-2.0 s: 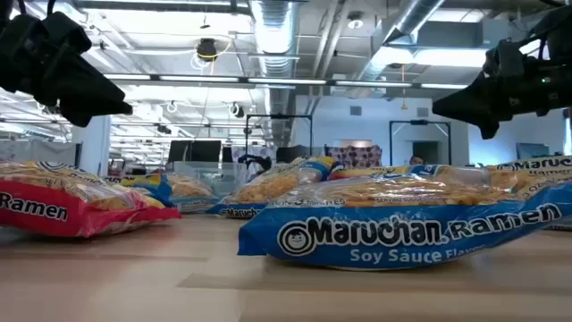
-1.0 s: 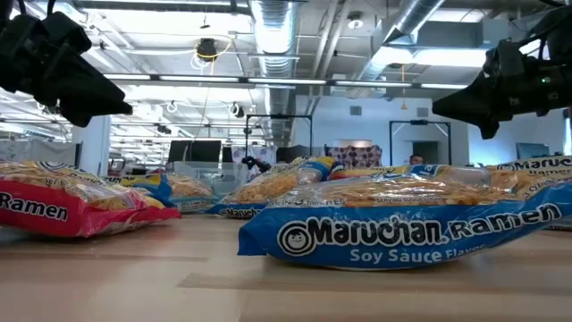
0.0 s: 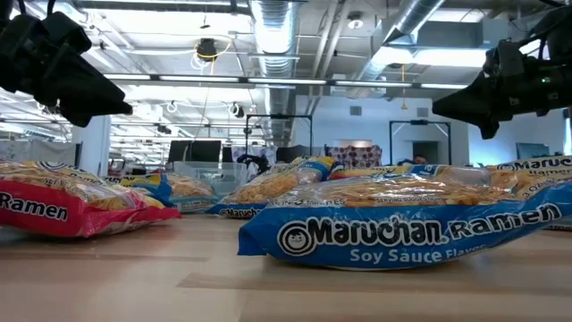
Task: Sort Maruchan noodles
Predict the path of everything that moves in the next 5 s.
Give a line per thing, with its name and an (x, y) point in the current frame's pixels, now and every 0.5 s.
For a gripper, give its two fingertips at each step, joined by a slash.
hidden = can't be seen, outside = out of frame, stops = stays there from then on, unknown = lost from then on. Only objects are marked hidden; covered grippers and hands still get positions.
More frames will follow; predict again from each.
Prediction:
robot's left gripper: (130, 108)/(123, 98) (130, 108)/(123, 98) (131, 107)/(123, 97) (131, 107)/(123, 97) (131, 107)/(123, 96) (131, 107)/(125, 96) (132, 107)/(127, 93) (135, 108)/(132, 95) (135, 110)/(137, 95) (136, 98)/(136, 78) (129, 44)/(127, 20)

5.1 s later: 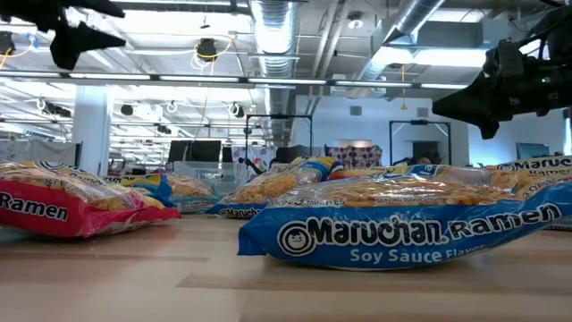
robot's left gripper: (128, 38)/(126, 13) (122, 40)/(121, 22) (103, 68)/(104, 51) (101, 75)/(101, 59) (97, 89)/(94, 77) (96, 98)/(88, 85) (116, 114)/(109, 107) (117, 145)/(111, 134) (109, 168)/(104, 158) (103, 195)/(96, 186) (99, 212)/(94, 206)

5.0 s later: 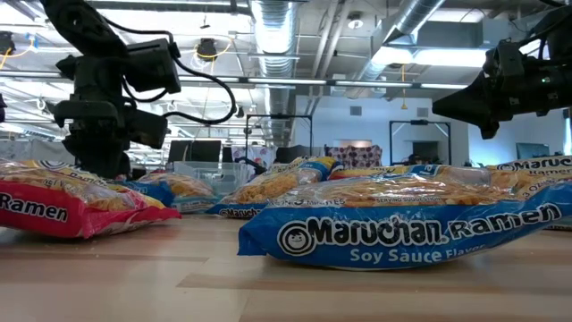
blue soy sauce ramen packet: (121, 196) (127, 195) (128, 185) (150, 164) (189, 123) (218, 90) (219, 118) (219, 134) (220, 147) (221, 148) (221, 152)
red ramen packet: (65, 200) (70, 202) (78, 205) stops
robot's left gripper: (99, 212)/(94, 206) (92, 208)/(92, 208) (118, 183)/(118, 183) (149, 144)/(149, 144) (188, 101)/(188, 101) (213, 78)/(213, 78) (217, 112)/(217, 112) (218, 135)/(218, 135) (224, 132)/(224, 132) (216, 135)/(216, 135) (219, 137)/(219, 137)

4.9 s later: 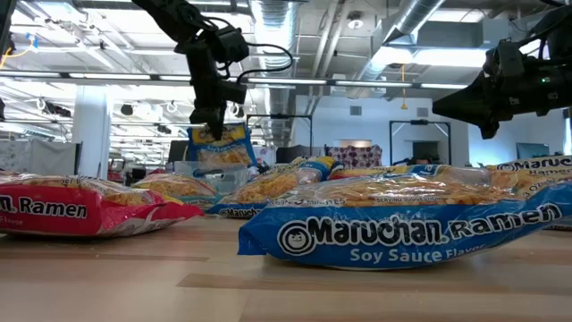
blue soy sauce ramen packet: (222, 149) (217, 161) (218, 164) stops
robot's left gripper: (219, 137)/(219, 137) (214, 150)/(214, 150) (213, 153)/(213, 153) (216, 153)/(214, 157) (218, 144)/(216, 150) (233, 132)/(232, 139) (252, 141)/(253, 145) (250, 146)/(252, 147) (260, 137)/(263, 139) (270, 109)/(274, 110) (262, 140)/(266, 141)

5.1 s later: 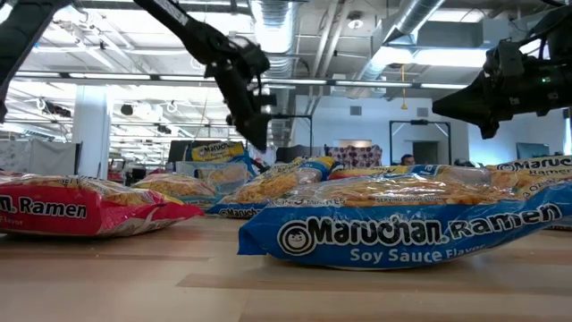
blue soy sauce ramen packet: (222, 166) (221, 170) (221, 175) stops
robot's left gripper: (260, 150)/(264, 152) (249, 163)/(252, 166) (244, 182)/(245, 186) (243, 173)/(244, 177) (246, 139)/(248, 141) (266, 124)/(269, 124) (310, 100)/(315, 99) (315, 81)/(320, 79) (282, 29)/(283, 25) (235, 28)/(236, 24) (217, 19)/(218, 13)
robot's right gripper: (434, 108)/(434, 113) (434, 108)/(434, 113) (434, 108)/(434, 113) (434, 108)/(434, 113) (434, 108)/(434, 113) (434, 108)/(434, 113) (434, 108)/(434, 113) (433, 95)/(433, 100) (443, 26)/(440, 42) outside outside

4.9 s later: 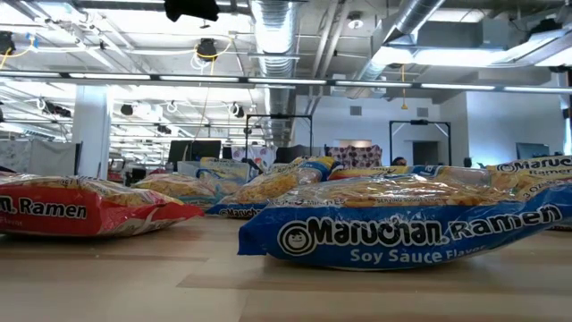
red and yellow beef ramen packet: (543, 191) (543, 191) (543, 191) (543, 191) (543, 191) (543, 191) (543, 192) (544, 194) (544, 195) (531, 181) (468, 141)
robot's left gripper: (218, 18)/(219, 12) (218, 9)/(217, 1) (202, 26)/(203, 18) (210, 11)/(209, 1) (214, 6)/outside stops
robot's right gripper: outside outside (444, 12)/(448, 33) (463, 59)/(473, 79) (512, 101)/(523, 115) (542, 140)/(548, 144) (559, 159)/(560, 157) (567, 175)/(567, 173) (567, 178)/(568, 177) (542, 157)/(542, 157) (478, 118)/(478, 118)

